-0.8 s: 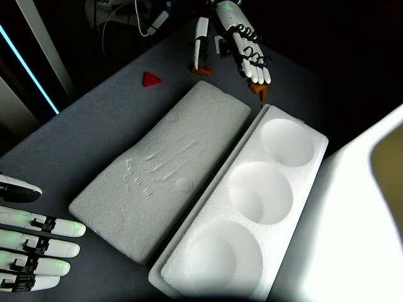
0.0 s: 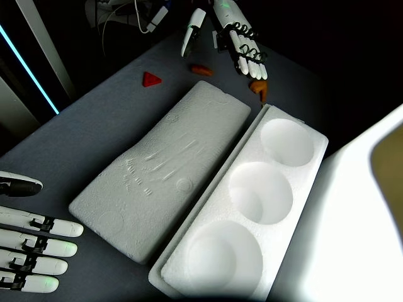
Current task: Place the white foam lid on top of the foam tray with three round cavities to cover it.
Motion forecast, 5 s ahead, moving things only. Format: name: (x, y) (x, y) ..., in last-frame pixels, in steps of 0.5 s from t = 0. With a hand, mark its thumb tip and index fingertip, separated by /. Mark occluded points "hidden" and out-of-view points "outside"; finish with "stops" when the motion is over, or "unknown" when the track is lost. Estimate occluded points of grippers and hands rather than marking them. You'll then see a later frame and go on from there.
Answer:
white foam lid: (162, 171) (162, 171) (162, 171) (162, 171) (162, 171) (162, 172) (163, 173) (159, 165) (154, 156) (161, 159) (189, 172)
left robot hand: (42, 186)/(82, 230) (43, 190)/(84, 236) (47, 195)/(86, 243) (57, 202)/(95, 248) (66, 202)/(104, 250) (73, 201)/(110, 250) (75, 203)/(114, 251) (66, 192)/(104, 245) (54, 178)/(91, 237) (51, 179)/(89, 260) (66, 198)/(104, 291)
right robot hand: (183, 57)/(246, 74) (187, 58)/(246, 76) (190, 62)/(245, 81) (186, 73)/(238, 94) (185, 78)/(236, 99) (186, 82)/(235, 101) (187, 87)/(234, 102) (185, 73)/(235, 87) (181, 56)/(236, 67) (195, 51)/(257, 51) (219, 61)/(283, 50)

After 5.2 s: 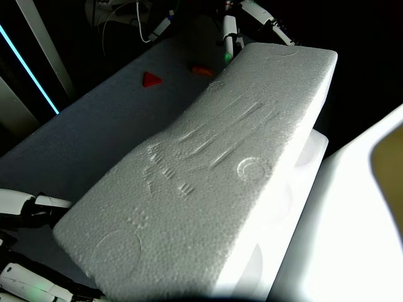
white foam lid: (205, 177) (236, 185) (251, 192) (254, 197) (257, 200) stops
left robot hand: (77, 208)/(113, 301) (114, 230)/(132, 301) (137, 239)/(147, 301) (144, 245)/(155, 301) (148, 249)/(162, 301) (150, 248)/(165, 301) (146, 250)/(163, 301) (136, 249)/(154, 301) (124, 252)/(136, 301) (89, 239)/(123, 298) (76, 194)/(122, 240)
right robot hand: (229, 65)/(294, 52) (248, 78)/(313, 62) (259, 89)/(322, 76) (257, 97)/(319, 86) (255, 100)/(316, 90) (254, 101)/(315, 90) (252, 100)/(314, 89) (243, 102)/(299, 93) (242, 98)/(294, 89) (233, 82)/(288, 75) (210, 69)/(266, 67)

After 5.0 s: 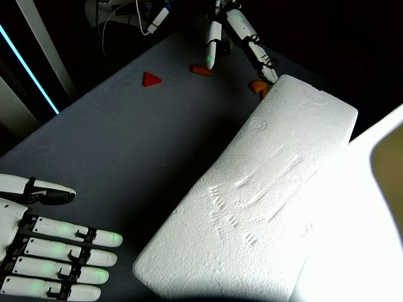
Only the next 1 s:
left robot hand: (76, 194)/(122, 240) (72, 157)/(123, 180) (69, 128)/(123, 145)
right robot hand: (210, 69)/(266, 67) (180, 54)/(237, 74) (155, 48)/(206, 75)

